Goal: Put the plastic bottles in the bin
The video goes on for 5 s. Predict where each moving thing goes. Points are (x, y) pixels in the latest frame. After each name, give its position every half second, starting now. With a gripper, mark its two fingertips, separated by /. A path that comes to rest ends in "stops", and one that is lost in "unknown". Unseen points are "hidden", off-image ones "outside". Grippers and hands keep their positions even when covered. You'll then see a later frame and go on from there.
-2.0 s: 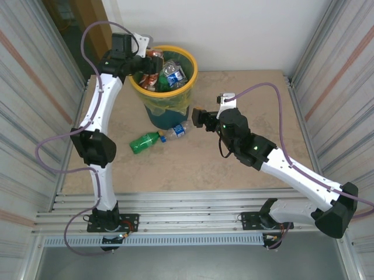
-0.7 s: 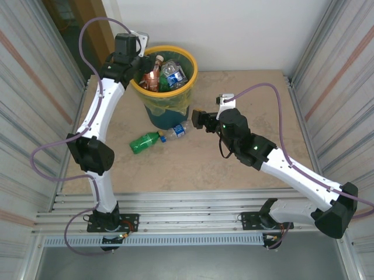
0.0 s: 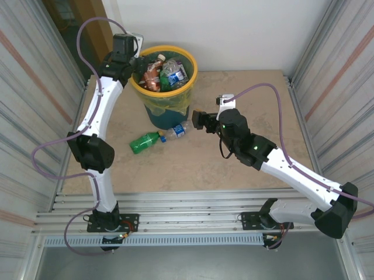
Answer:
green bottle with yellow cap: (145, 142) (145, 142) (145, 142) (145, 142) (145, 142) (144, 142) (143, 141) (142, 139) (134, 131) (126, 112) (148, 98)
robot's left gripper: (127, 56)/(143, 60) (124, 56)/(142, 61) (114, 96)/(135, 102) (122, 135)/(142, 137) (129, 137)/(148, 139) (134, 139)/(152, 142) (135, 144)/(149, 145) (137, 144)/(147, 145) (129, 138)/(140, 138) (122, 121)/(134, 120) (147, 107)/(156, 110)
robot's right gripper: (198, 110)/(221, 109) (201, 110)/(224, 109) (211, 110)/(235, 112) (221, 111)/(245, 115) (224, 111)/(247, 116) (225, 111)/(248, 116) (226, 111)/(248, 116) (226, 112)/(249, 118) (227, 113)/(249, 119) (208, 114)/(229, 116) (179, 104)/(196, 99)

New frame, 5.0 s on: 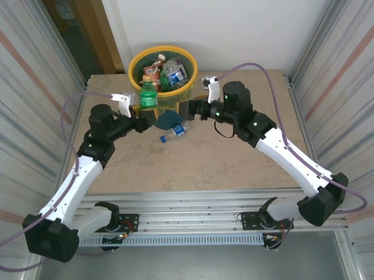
green bottle with yellow cap: (148, 98) (161, 93) (165, 90) (174, 73) (185, 51) (184, 56) (175, 61) (174, 67) (175, 73) (176, 78) (176, 81)
robot's left gripper: (147, 107)/(156, 110) (162, 101)/(169, 107) (166, 101)/(173, 106) (160, 97)/(173, 106) (140, 93)/(158, 100) (129, 99)/(149, 101) (128, 101)/(148, 102) (129, 102)/(148, 103) stops
robot's right gripper: (179, 104)/(195, 99) (163, 96)/(175, 90) (159, 92)/(168, 88) (165, 80)/(174, 76) (178, 48)/(190, 44) (178, 53)/(189, 50) (171, 58)/(182, 55) (163, 64)/(173, 66) (159, 67)/(176, 70) (166, 62)/(186, 64) (182, 61)/(197, 62)

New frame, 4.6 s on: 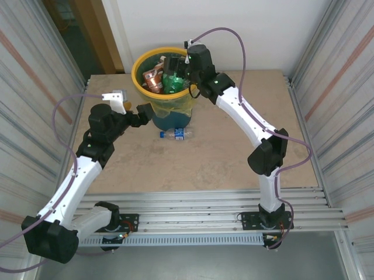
robot's left gripper: (131, 103)/(150, 104) (131, 103)/(150, 104) (133, 104)/(151, 104) (133, 104)/(151, 104) (132, 103)/(150, 103) (121, 114)/(139, 109) (119, 121)/(136, 114) (120, 122)/(136, 114) stops
robot's right gripper: (169, 61)/(188, 62) (184, 62)/(197, 63) (188, 64)/(197, 65) (187, 66)/(197, 66) (177, 64)/(197, 62) (194, 97)/(217, 92) (195, 135)/(214, 126) (183, 140)/(199, 130) (176, 135)/(191, 125) (175, 142)/(188, 133) (174, 145)/(185, 137)

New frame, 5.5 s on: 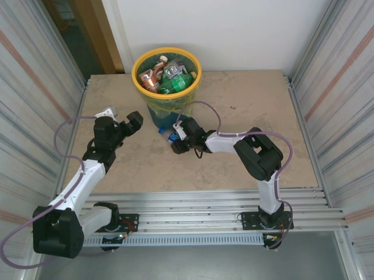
clear bottle with blue cap: (174, 138) (167, 138) (160, 138) (157, 130) (154, 120) (152, 107) (150, 86) (147, 56) (153, 55) (154, 62) (156, 67)
robot's left gripper: (124, 124)/(138, 115) (123, 125)/(138, 115) (124, 128)/(138, 120) (138, 126)/(150, 121) (149, 118)/(160, 115) (153, 110)/(158, 109) (139, 75)/(146, 75) (143, 49)/(150, 52) (150, 53)/(153, 54) (151, 57)/(156, 58) (140, 56)/(150, 55)
robot's right gripper: (174, 145)/(182, 140) (170, 150)/(178, 143) (163, 149)/(171, 141) (159, 136)/(168, 127) (156, 129)/(165, 121) (155, 123)/(166, 115) (159, 116)/(180, 103) (172, 118)/(194, 107) (175, 119)/(198, 108) stops

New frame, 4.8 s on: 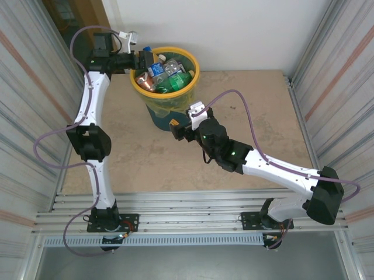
robot's left gripper: (147, 58)/(155, 58) (139, 53)/(149, 53) (142, 59)/(153, 60) (117, 68)/(139, 72) (94, 105)/(119, 103) (93, 126)/(116, 121) (104, 133)/(126, 131) (113, 133)/(133, 134) (118, 129)/(138, 132) stops
robot's right gripper: (175, 120)/(197, 109) (175, 120)/(197, 109) (180, 119)/(203, 110) (217, 115)/(242, 112) (247, 119)/(273, 124) (251, 125)/(275, 130) (253, 126)/(277, 130) (259, 127)/(281, 132) (263, 129)/(284, 135) (255, 132)/(275, 137) (250, 127)/(268, 128)

